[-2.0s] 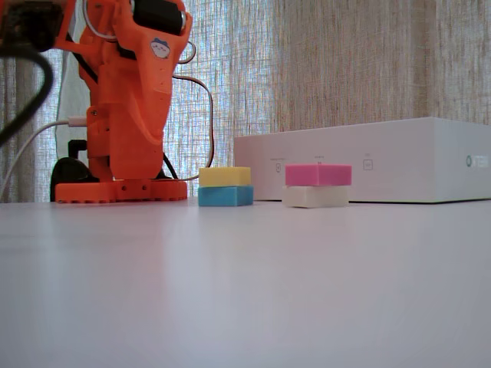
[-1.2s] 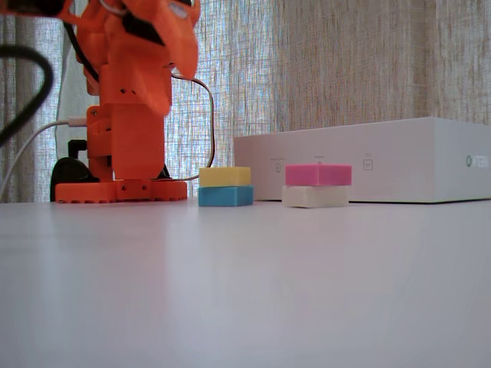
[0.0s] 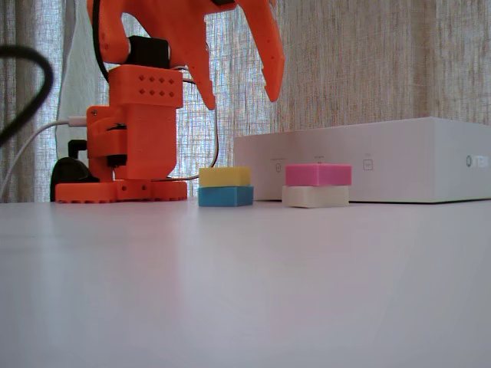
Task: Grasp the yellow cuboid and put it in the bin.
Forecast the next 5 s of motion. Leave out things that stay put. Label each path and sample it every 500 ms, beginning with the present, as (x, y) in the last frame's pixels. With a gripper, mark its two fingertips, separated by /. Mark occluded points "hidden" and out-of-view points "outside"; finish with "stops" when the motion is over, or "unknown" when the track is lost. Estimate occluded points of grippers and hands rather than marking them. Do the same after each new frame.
yellow cuboid: (225, 177) (225, 177) (225, 177) (225, 177) (225, 177) (221, 177) (220, 169) (268, 102) (338, 18) hidden hidden
orange robot gripper: (212, 109)/(273, 100) (190, 144)/(257, 138) (191, 168)/(259, 165) (196, 176)/(253, 174) (200, 178)/(249, 178) (202, 179)/(241, 178) (204, 170)/(239, 170) (250, 105)/(285, 94) (327, 23)/(365, 0) (346, 18)/(390, 0) (337, 20)/(384, 1)

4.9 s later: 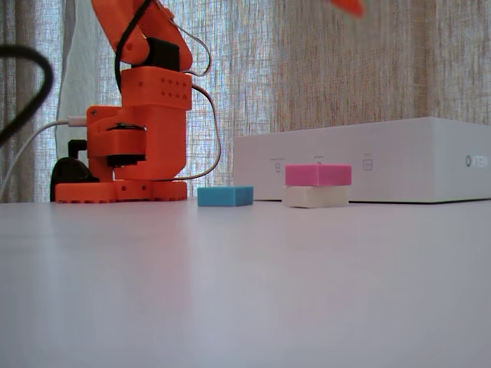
orange robot gripper: (361, 15)/(410, 0) (241, 41)/(280, 4) (166, 86)/(191, 49) (160, 138)/(168, 125) (154, 151)/(158, 144) stops

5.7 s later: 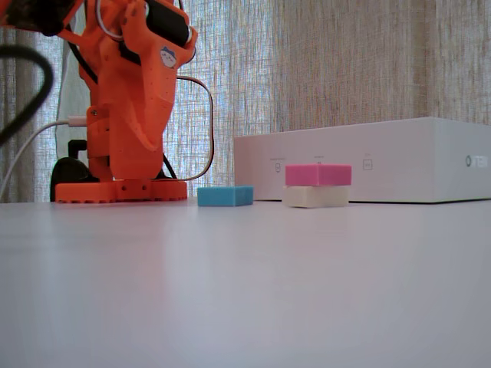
orange robot gripper: (152, 152)/(156, 144) (168, 141)/(172, 138) stops

